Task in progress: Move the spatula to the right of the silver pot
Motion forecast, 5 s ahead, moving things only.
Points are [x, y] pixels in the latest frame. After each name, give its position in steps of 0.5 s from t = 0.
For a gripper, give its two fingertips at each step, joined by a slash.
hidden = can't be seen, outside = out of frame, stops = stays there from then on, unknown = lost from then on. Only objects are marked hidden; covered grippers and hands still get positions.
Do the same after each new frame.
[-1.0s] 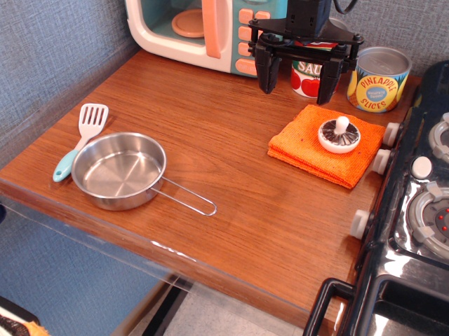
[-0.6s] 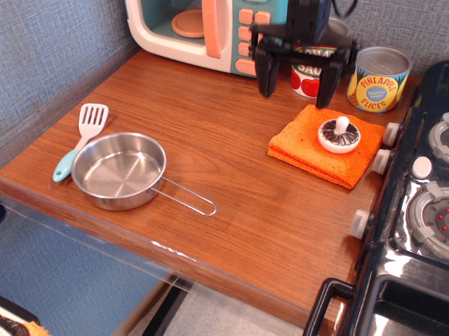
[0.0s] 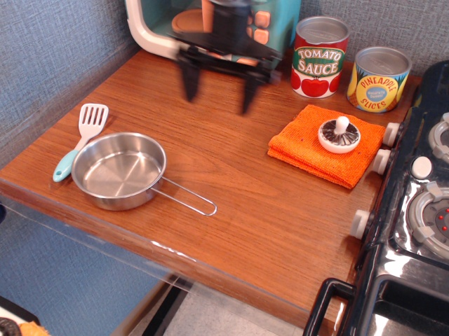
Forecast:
white spatula with light blue handle: [83, 141] [83, 141] [83, 141] [83, 141] [83, 141] [80, 140] [102, 121] [176, 103] [289, 223] [308, 235] [273, 211]
silver pot with wire handle: [123, 171] [123, 171] [123, 171] [125, 172] [137, 175] stops
black robot gripper: [190, 101]/[245, 114] [76, 113]/[126, 117] [13, 129]/[58, 134] [31, 152]/[75, 158] [38, 171]/[83, 175] [53, 171]/[76, 174] [73, 151]/[97, 155] [144, 135]/[171, 142] [248, 253]/[276, 267] [265, 266]/[291, 280] [242, 244]/[270, 254]

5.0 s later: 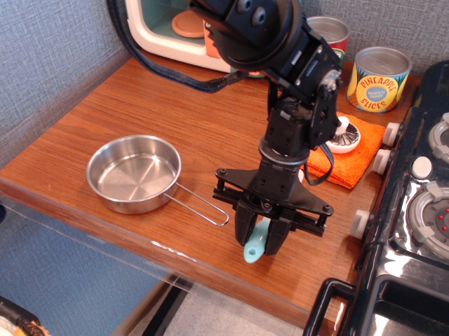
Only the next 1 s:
black robot gripper: [242, 244]/[270, 254] [234, 230]/[276, 248] [216, 188]/[275, 211]

